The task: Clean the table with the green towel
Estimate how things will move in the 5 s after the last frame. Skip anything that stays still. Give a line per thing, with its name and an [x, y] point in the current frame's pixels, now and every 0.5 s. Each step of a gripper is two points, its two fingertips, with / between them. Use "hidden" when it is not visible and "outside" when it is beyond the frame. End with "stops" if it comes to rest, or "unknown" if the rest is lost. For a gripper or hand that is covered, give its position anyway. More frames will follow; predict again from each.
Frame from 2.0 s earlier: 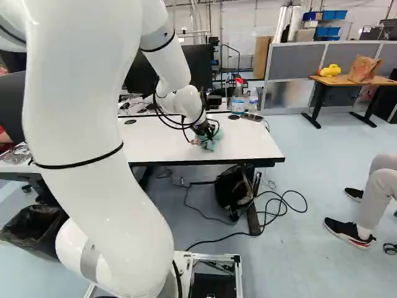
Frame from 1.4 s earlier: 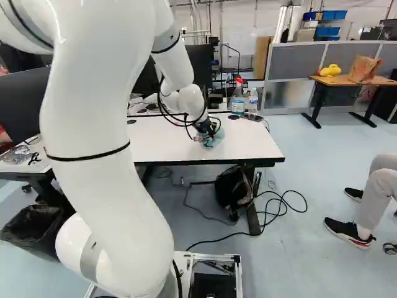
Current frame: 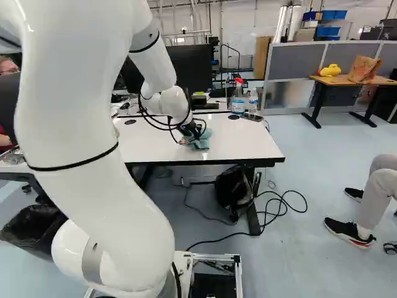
green towel: [198, 138] [200, 144] [206, 147] [215, 146] [224, 144] [224, 141] [220, 138] [213, 138] [207, 142] [208, 146] [215, 148]
robot's right gripper: [196, 141]/[200, 141] [197, 146]/[202, 146] [206, 148]/[210, 148] [215, 147]/[220, 148] [225, 145]/[229, 145] [226, 140]/[231, 141] [218, 138]/[223, 138] [209, 139]/[214, 140] [204, 143]/[208, 144] [205, 148]/[210, 149] [215, 148]/[219, 149]

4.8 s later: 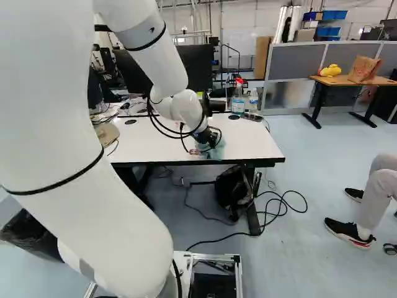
green towel: [212, 148] [220, 147] [219, 143] [210, 140] [199, 140] [192, 141] [184, 143] [183, 137] [179, 127] [176, 120] [174, 117]
robot's right gripper: [211, 149]/[215, 150] [219, 146]/[224, 147] [217, 141]/[222, 142] [208, 135]/[212, 135] [198, 135]/[203, 135] [188, 137]/[193, 137] [183, 138]/[188, 138] [182, 132]/[187, 132] [178, 122]/[182, 122] [174, 116]/[178, 116] [172, 113]/[176, 113]

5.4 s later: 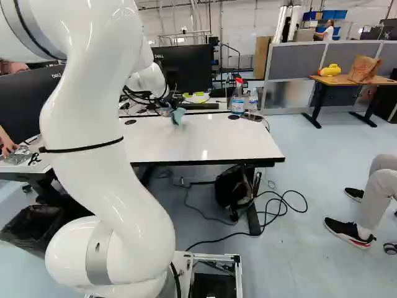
green towel: [175, 115] [177, 115] [180, 115] [182, 116] [183, 119] [183, 124] [184, 127] [183, 127] [185, 126] [188, 125] [190, 122]
robot's right gripper: [173, 111]/[177, 110] [176, 110]/[180, 110] [177, 110]/[181, 110] [181, 111]/[185, 111] [181, 115]/[185, 115] [182, 121]/[186, 121] [183, 126]/[187, 126] [183, 128]/[187, 128] [184, 130]/[188, 130] [190, 127]/[194, 127] [192, 123]/[196, 123]

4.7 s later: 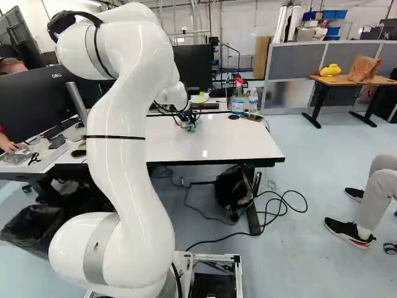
green towel: [189, 124] [190, 121] [187, 121] [182, 123] [177, 126] [176, 128] [180, 127] [184, 126] [182, 123] [180, 120] [174, 120]
robot's right gripper: [192, 125]/[195, 125] [192, 122]/[195, 122] [186, 121]/[190, 121] [180, 123]/[184, 123] [175, 127]/[179, 127] [174, 130]/[178, 130] [182, 129]/[186, 129] [185, 125]/[189, 125] [185, 122]/[188, 122] [179, 121]/[183, 121] [172, 121]/[176, 120]

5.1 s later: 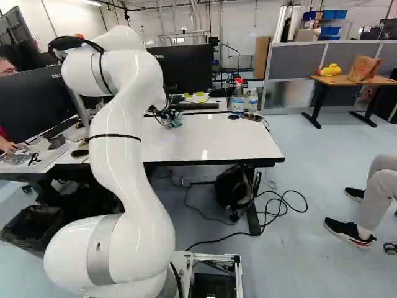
green towel: [173, 120] [170, 124] [172, 126] [178, 127] [181, 128] [182, 130] [184, 132] [186, 131] [188, 131] [185, 125] [181, 119]
robot's right gripper: [171, 121]/[175, 121] [169, 124]/[172, 124] [171, 127]/[174, 127] [178, 128]/[181, 127] [179, 127]/[183, 127] [179, 126]/[182, 126] [183, 129]/[187, 129] [188, 132]/[192, 132] [188, 130]/[193, 129] [185, 120]/[189, 120] [180, 115]/[184, 114]

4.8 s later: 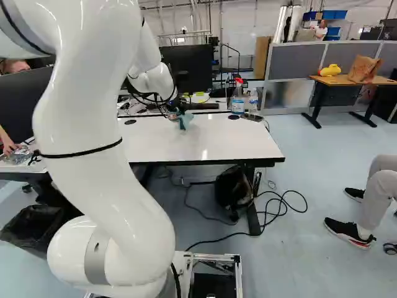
green towel: [182, 120] [178, 117] [175, 115] [175, 117] [175, 120] [175, 121] [174, 122] [175, 122] [179, 122] [181, 118] [177, 119]
robot's right gripper: [181, 116]/[185, 116] [177, 113]/[181, 113] [174, 110]/[177, 110] [173, 111]/[177, 111] [174, 116]/[178, 116] [175, 121]/[178, 121] [175, 123]/[179, 123] [175, 124]/[179, 124] [181, 123]/[185, 123] [183, 121]/[186, 120] [177, 122]/[180, 121]

